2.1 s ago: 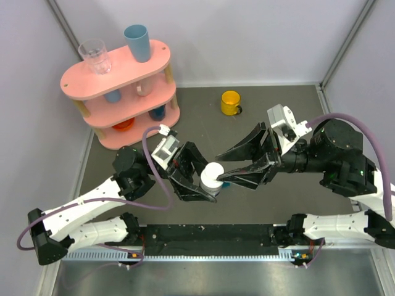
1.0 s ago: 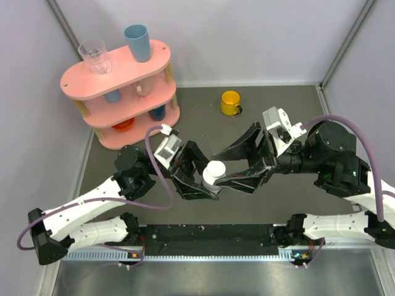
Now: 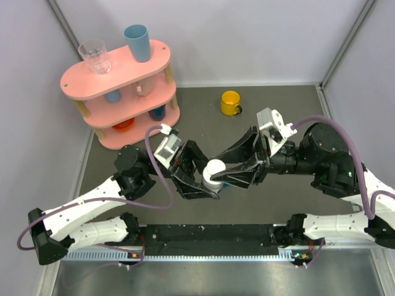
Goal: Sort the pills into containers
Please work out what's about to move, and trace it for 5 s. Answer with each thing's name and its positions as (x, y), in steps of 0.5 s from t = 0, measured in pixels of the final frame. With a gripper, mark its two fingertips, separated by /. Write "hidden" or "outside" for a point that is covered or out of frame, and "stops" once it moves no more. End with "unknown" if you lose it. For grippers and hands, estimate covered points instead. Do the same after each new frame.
white pill bottle: (213, 178) (214, 159) (210, 134) (207, 110) (206, 104) (194, 108) (189, 113) (186, 118) (183, 123) (182, 125) (181, 126)
white bottle cap: (216, 167) (218, 148) (215, 122) (211, 96) hidden (284, 200) hidden hidden hidden hidden hidden
robot's left gripper: (227, 178)/(219, 196) (224, 156)/(224, 173) (212, 126)/(221, 138) (208, 109)/(220, 119) (206, 104)/(219, 113) (198, 107)/(210, 116) (187, 121)/(199, 130) (185, 124)/(196, 133) (185, 124)/(197, 133) (187, 125)/(199, 134) (188, 127)/(199, 136)
robot's right gripper: (210, 174)/(210, 161) (209, 152)/(213, 141) (204, 116)/(213, 109) (205, 95)/(216, 90) (201, 91)/(215, 85) (203, 99)/(225, 82) (242, 111)/(262, 95) (239, 117)/(259, 104) (238, 117)/(258, 105) (239, 104)/(264, 100) (283, 124)/(308, 127)

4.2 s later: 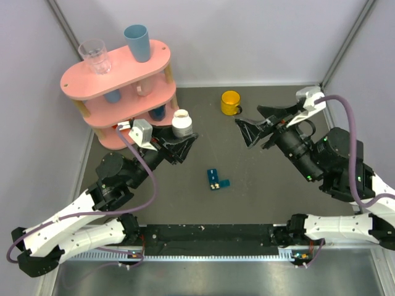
robot's left gripper: (186, 124)/(197, 133) (188, 126)/(200, 135) (188, 128)/(198, 138) (195, 132)/(205, 141) (200, 127)/(210, 137) (198, 122)/(208, 132) (191, 124)/(202, 134) (184, 134)/(193, 145) (189, 144)/(197, 156) (187, 151)/(194, 164) (186, 156)/(193, 169)
robot's right gripper: (235, 117)/(256, 106) (266, 105)/(290, 106) (294, 137)/(318, 144) (325, 163)/(340, 181) (339, 175)/(345, 193) (335, 173)/(342, 192) (318, 147)/(332, 161) (304, 138)/(323, 145) (309, 141)/(330, 142) (304, 145)/(323, 137) (300, 156)/(317, 146)

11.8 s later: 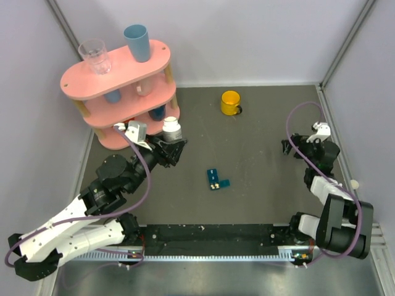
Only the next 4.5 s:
white pill bottle: (172, 131) (170, 133) (169, 134) (168, 136) (167, 138) (166, 140) (165, 142) (164, 144) (162, 146) (162, 147)
robot's left gripper: (174, 134)/(186, 138) (174, 134)/(186, 139) (171, 134)/(183, 138) (170, 138)/(183, 141) (167, 142)/(179, 147) (166, 146)/(177, 152) (165, 147)/(176, 153) stops
robot's right gripper: (282, 141)/(302, 141) (273, 142)/(294, 142) (276, 142)/(297, 143) stops

